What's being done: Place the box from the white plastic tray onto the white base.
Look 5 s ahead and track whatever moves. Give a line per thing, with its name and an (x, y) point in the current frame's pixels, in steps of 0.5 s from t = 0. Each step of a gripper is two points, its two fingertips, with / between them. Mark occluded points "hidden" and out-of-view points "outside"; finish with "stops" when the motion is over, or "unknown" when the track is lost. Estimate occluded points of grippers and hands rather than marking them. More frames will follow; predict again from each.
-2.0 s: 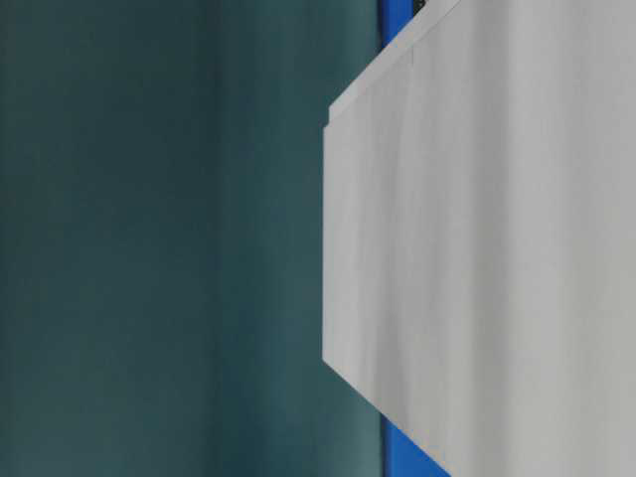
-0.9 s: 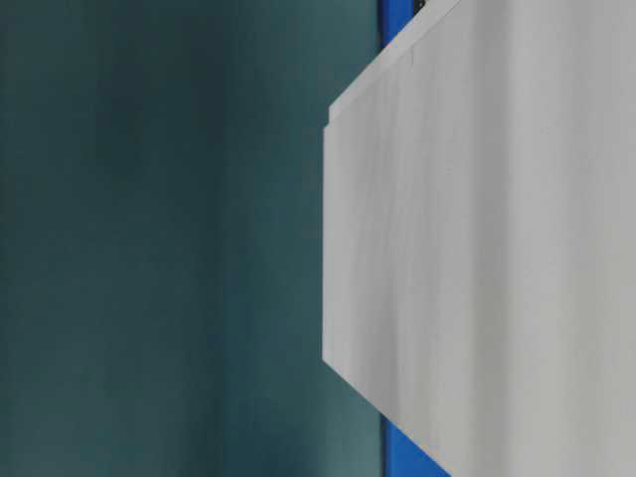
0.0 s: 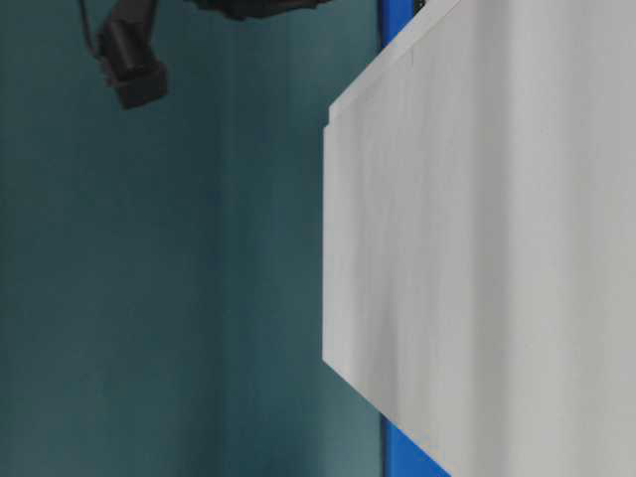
small black Dynamixel box: (449, 8) (449, 8) (449, 8) (447, 4) (372, 0) (201, 38) (165, 92) (250, 114) (289, 122) (305, 127) (321, 131)
black robot gripper: outside (386, 6)/(370, 14) (441, 14)/(413, 34) (443, 5)/(421, 16) (370, 0)/(354, 0) (210, 24)/(197, 35) (175, 90)/(164, 95) (261, 111)/(247, 117) (301, 120)/(287, 126) (319, 125)/(303, 131) (336, 130)/(319, 135)

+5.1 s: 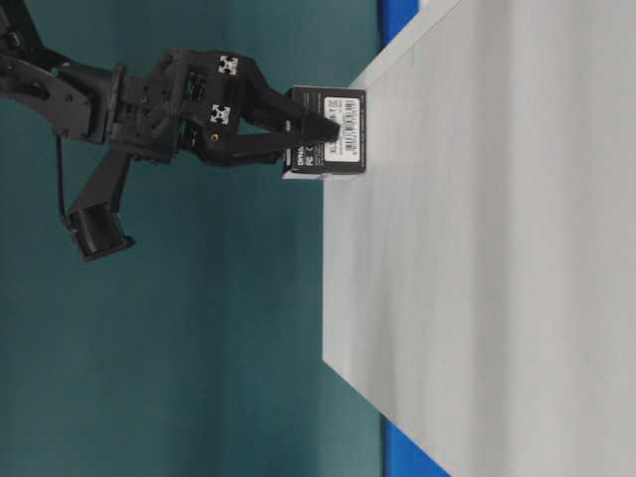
black robot gripper: (340, 131)/(322, 136) (273, 144)/(259, 146) (206, 158)/(196, 155) (139, 171)/(133, 165) outside outside outside outside outside outside outside

